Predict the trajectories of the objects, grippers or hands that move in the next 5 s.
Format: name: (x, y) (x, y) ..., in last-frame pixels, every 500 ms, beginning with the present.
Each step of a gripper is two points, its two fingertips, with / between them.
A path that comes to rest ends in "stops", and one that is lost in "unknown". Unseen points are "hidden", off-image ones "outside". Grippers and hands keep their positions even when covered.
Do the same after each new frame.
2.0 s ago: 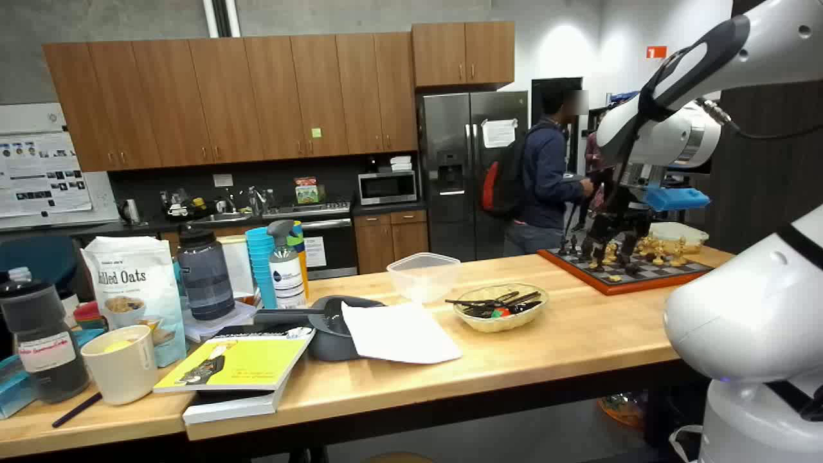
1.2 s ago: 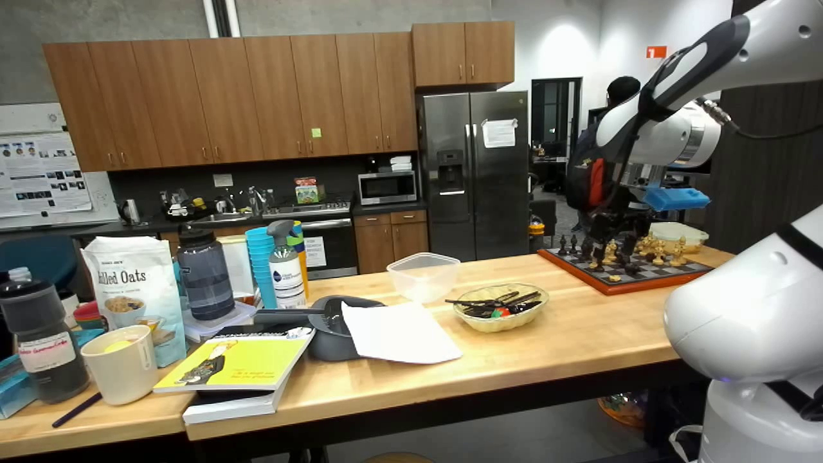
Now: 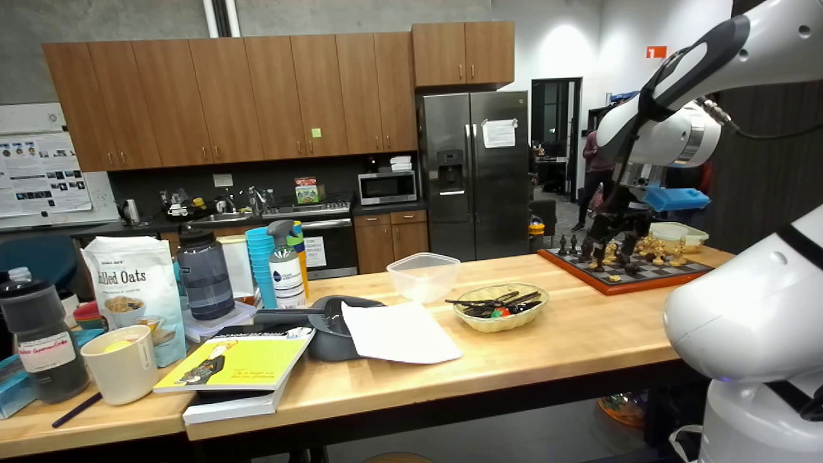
gripper: (625, 255)/(599, 259) (616, 257)/(589, 260) (579, 257)/(552, 254) (561, 259)/(532, 258) (557, 278)/(528, 283) (559, 278)/(532, 284) (558, 275)/(531, 282) (531, 266)/(508, 280) (488, 256)/(466, 275) stops

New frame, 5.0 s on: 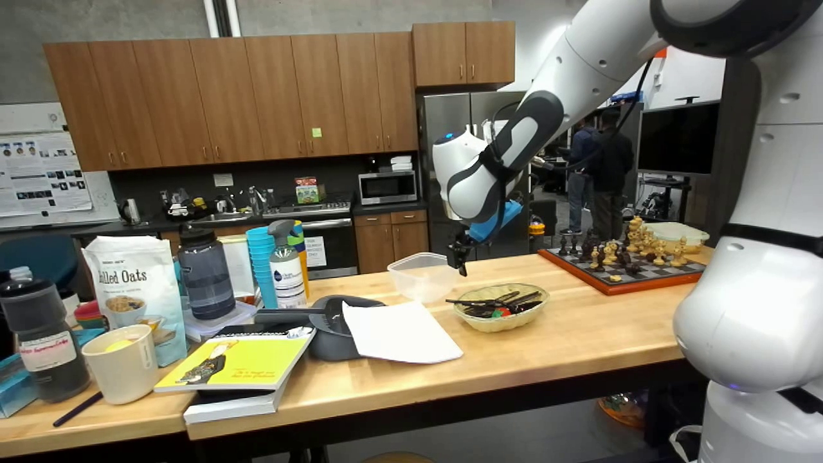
gripper: (486, 255)/(465, 275) (475, 249)/(448, 265) (452, 230)/(422, 241) (460, 233)/(433, 239) (472, 242)/(447, 248) (466, 249)/(440, 255) (465, 263)/(438, 268) (464, 274)/(444, 278) (460, 266)/(453, 267) (460, 252)/(456, 253) (469, 250)/(466, 250)

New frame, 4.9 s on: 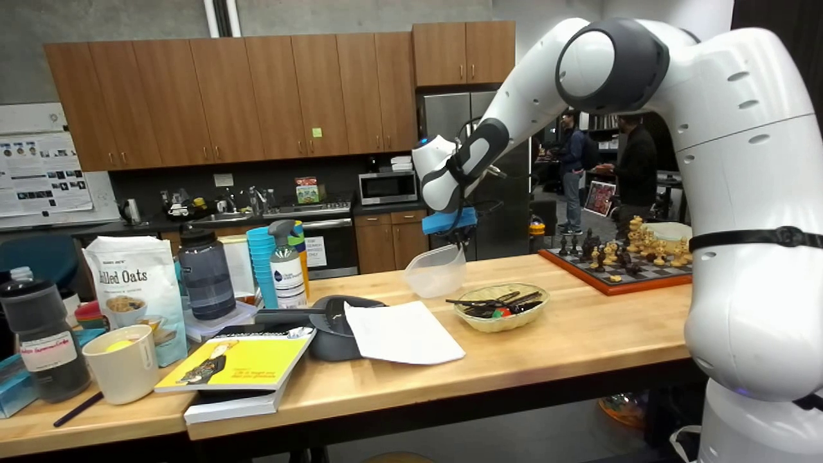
clear plastic container: (436, 271) (459, 274) stops
gripper: (466, 250)/(463, 251) (491, 245)/(487, 245) (507, 245)/(503, 244) (493, 258)/(474, 259) (479, 247)/(447, 259) (485, 247)/(456, 262) (489, 255)/(462, 269) (490, 261)/(463, 275) (484, 264)/(457, 275) (483, 260)/(456, 268) (492, 252)/(464, 257)

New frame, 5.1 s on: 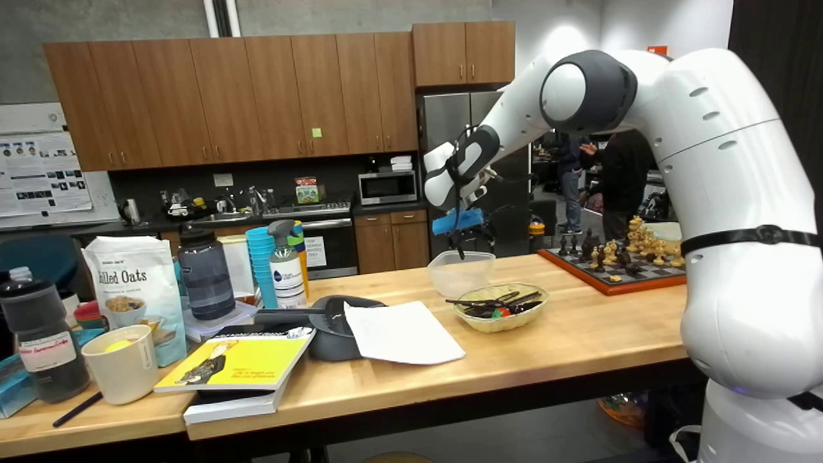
clear plastic container: (460, 274) (460, 274) (459, 274) (452, 273) (447, 273) (451, 274) (469, 273) (491, 271) (507, 271) (516, 270) (522, 272)
wicker basket with black utensils: (500, 307) (500, 307) (500, 307) (500, 307) (500, 307) (500, 307) (502, 307) (511, 315) (515, 318) stops
gripper: (493, 252)/(466, 257) (502, 263)/(474, 267) (500, 271)/(484, 273) (488, 267)/(482, 268) (480, 268)/(478, 268) (485, 274)/(483, 274) (504, 277)/(501, 276) (527, 280)/(525, 279) (545, 281)/(542, 280) (555, 279)/(552, 277) (560, 279)/(558, 278)

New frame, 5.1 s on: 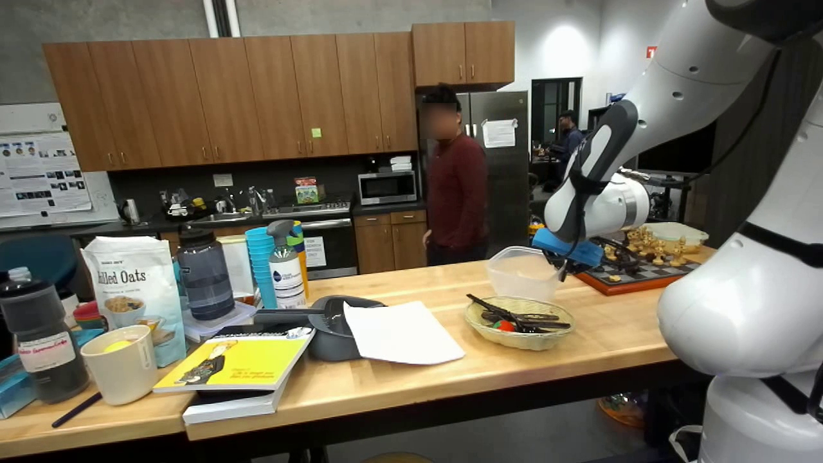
gripper: (562, 279)/(560, 278) (549, 272)/(547, 271) (539, 260)/(533, 259) (539, 255)/(515, 253) (530, 245)/(497, 248) (489, 240)/(458, 255) (457, 245)/(428, 263) (455, 260)/(431, 280) (460, 278)/(443, 300) (470, 277)/(454, 297) (486, 279)/(468, 297)

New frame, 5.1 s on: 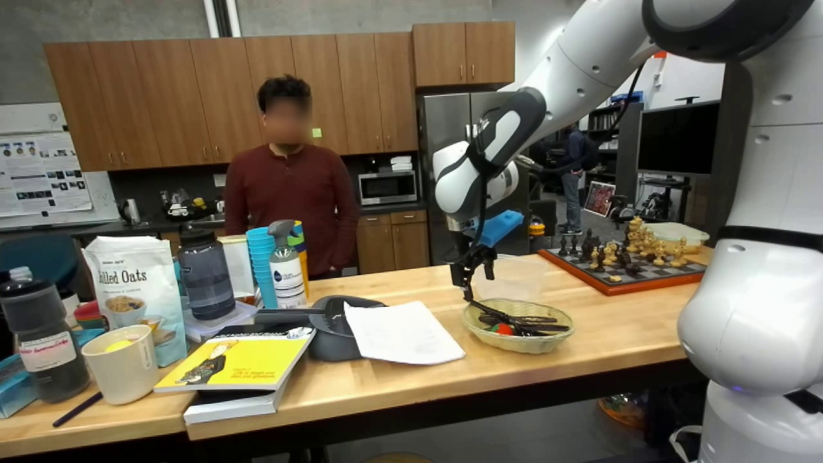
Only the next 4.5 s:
wicker basket with black utensils: (517, 325) (517, 325) (517, 325) (517, 325) (517, 325) (517, 325) (518, 325) (528, 327) (537, 329) (539, 329)
gripper: (490, 280)/(471, 298) (497, 282)/(477, 299) (494, 281)/(475, 299) (492, 282)/(473, 300) (492, 282)/(473, 299) (492, 282)/(473, 300) (504, 287)/(487, 307) (531, 295)/(516, 316) (539, 297)/(526, 319) (541, 298)/(528, 320)

